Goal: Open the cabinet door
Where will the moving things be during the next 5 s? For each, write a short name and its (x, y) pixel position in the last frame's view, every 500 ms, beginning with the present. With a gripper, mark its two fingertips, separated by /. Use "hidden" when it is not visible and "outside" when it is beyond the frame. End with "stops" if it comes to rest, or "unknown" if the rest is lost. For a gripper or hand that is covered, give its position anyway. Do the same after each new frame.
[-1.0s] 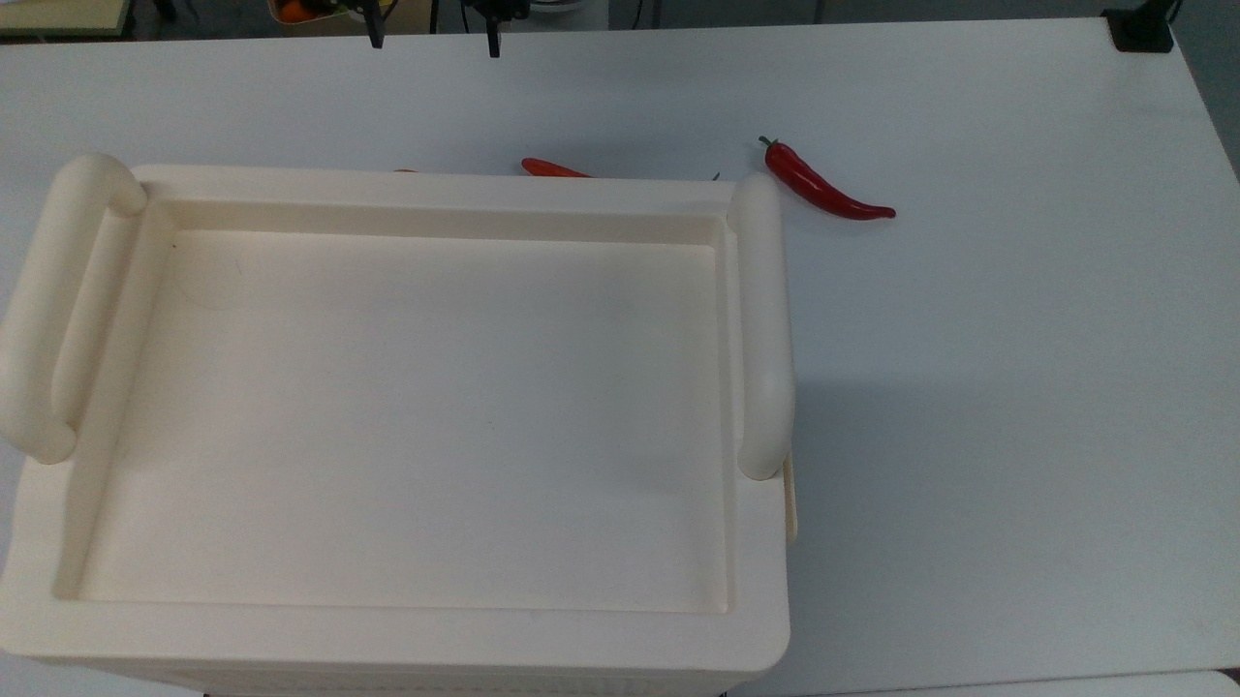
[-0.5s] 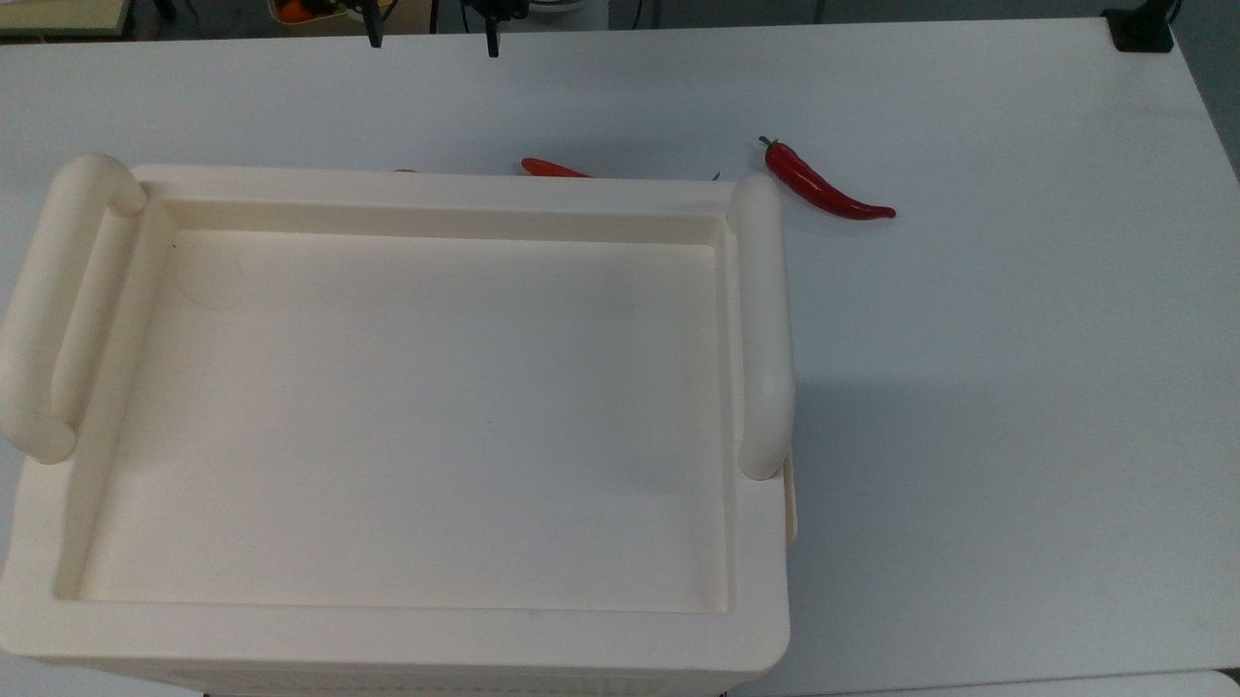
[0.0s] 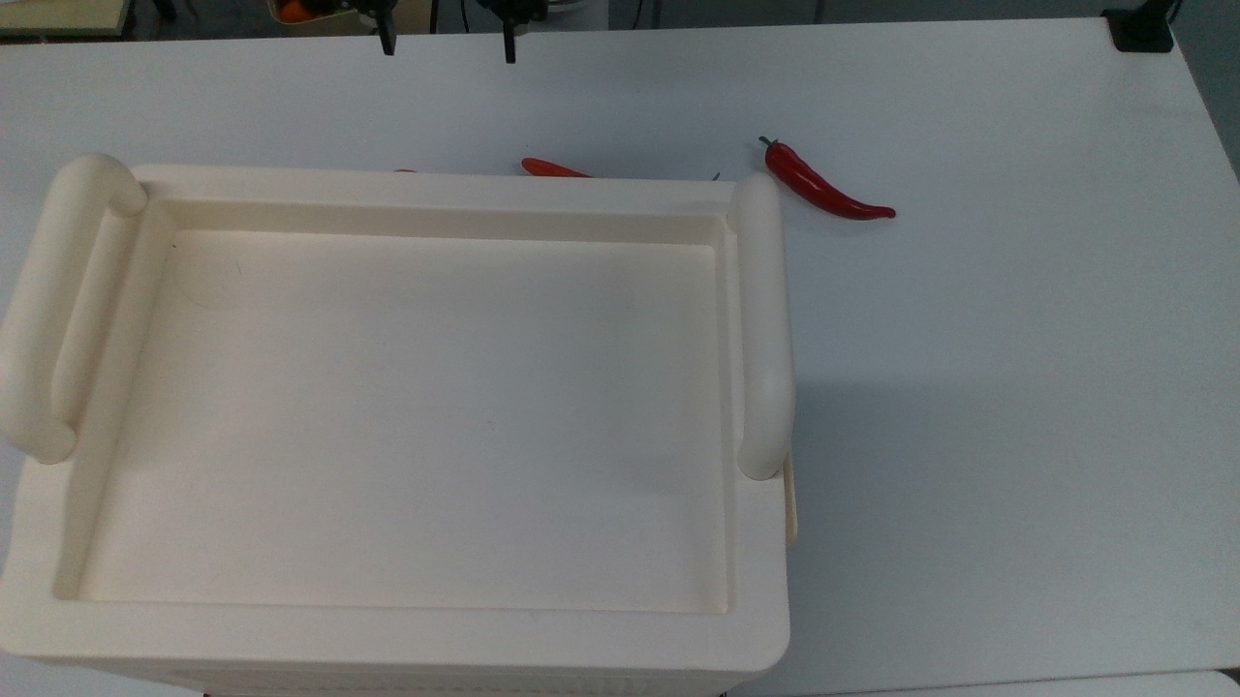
gripper: (400, 50)/(508, 57) (497, 143)/(611, 145) (554, 212)/(676, 207) (599, 261)/(718, 256) (615, 282)/(693, 280) (633, 286)/(673, 286) (618, 286)/(665, 287) (627, 289)/(659, 290) (637, 287)/(656, 288) (627, 235)/(650, 236) (570, 172)/(664, 181)

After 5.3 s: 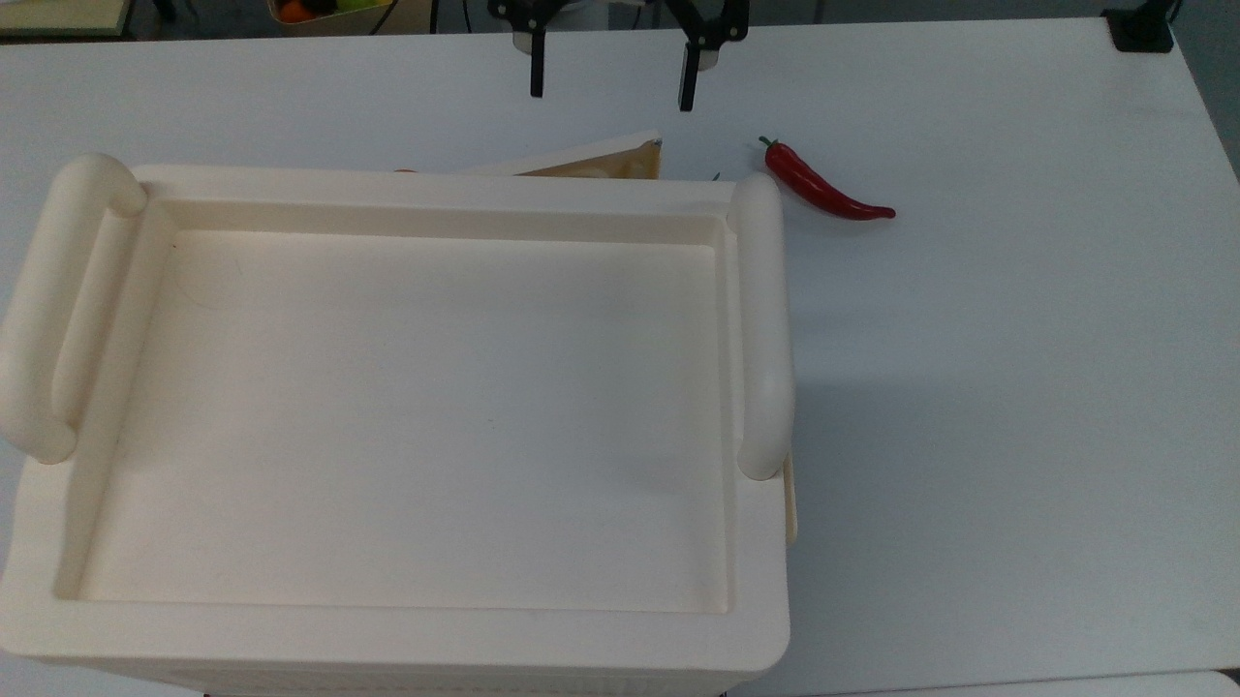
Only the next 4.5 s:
cream cabinet door: (475, 232) (473, 230) (471, 222) (428, 181) (380, 158) (341, 147) (317, 143) (308, 141) stops
gripper: (544, 102)/(677, 114) (565, 87)/(711, 96) (586, 167)/(723, 174) (533, 110)/(659, 124) (461, 72)/(581, 86) (430, 47)/(546, 59) (410, 59)/(517, 72) (397, 52)/(502, 65) stops

